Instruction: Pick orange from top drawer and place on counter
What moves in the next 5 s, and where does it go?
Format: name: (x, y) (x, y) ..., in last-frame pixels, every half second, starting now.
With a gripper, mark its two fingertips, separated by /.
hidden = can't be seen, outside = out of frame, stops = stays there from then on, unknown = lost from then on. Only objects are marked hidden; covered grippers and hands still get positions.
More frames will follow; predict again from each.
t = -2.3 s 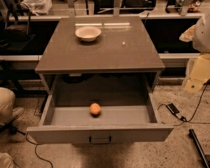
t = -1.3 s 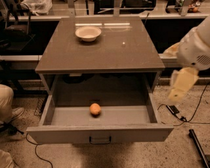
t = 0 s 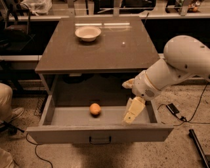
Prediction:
robot gripper with yellow fingers: (125, 123)/(123, 85) (122, 120)/(122, 86) (120, 118)/(123, 88) (117, 118)/(122, 89) (111, 120)/(117, 89) (105, 122)/(112, 89) (102, 122)/(109, 89) (99, 121)/(105, 89) (95, 121)/(102, 89) (93, 120)/(99, 93) (92, 115)/(95, 99)

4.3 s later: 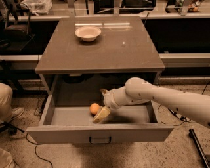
orange: (95, 109) (95, 109) (98, 105) (104, 99) (109, 93) (112, 90) (122, 79) (129, 67) (125, 54) (118, 45) (111, 42)
robot gripper with yellow fingers: (94, 122)/(101, 90) (92, 117)/(96, 97) (95, 111)/(98, 96) (100, 106)/(103, 91) (105, 100)/(108, 86) (108, 97)/(111, 83) (117, 86)/(121, 72) (123, 73)/(128, 60) (118, 60)/(123, 49) (112, 50)/(117, 40) (106, 47)/(111, 38)

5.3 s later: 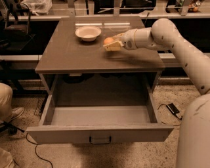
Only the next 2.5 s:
orange: (109, 43) (108, 43) (108, 42) (105, 45) stops
robot gripper with yellow fingers: (104, 47)/(109, 38) (104, 47)/(109, 39) (103, 47)/(109, 38) (100, 52)/(113, 36) (104, 54)/(119, 35) (108, 54)/(123, 34)

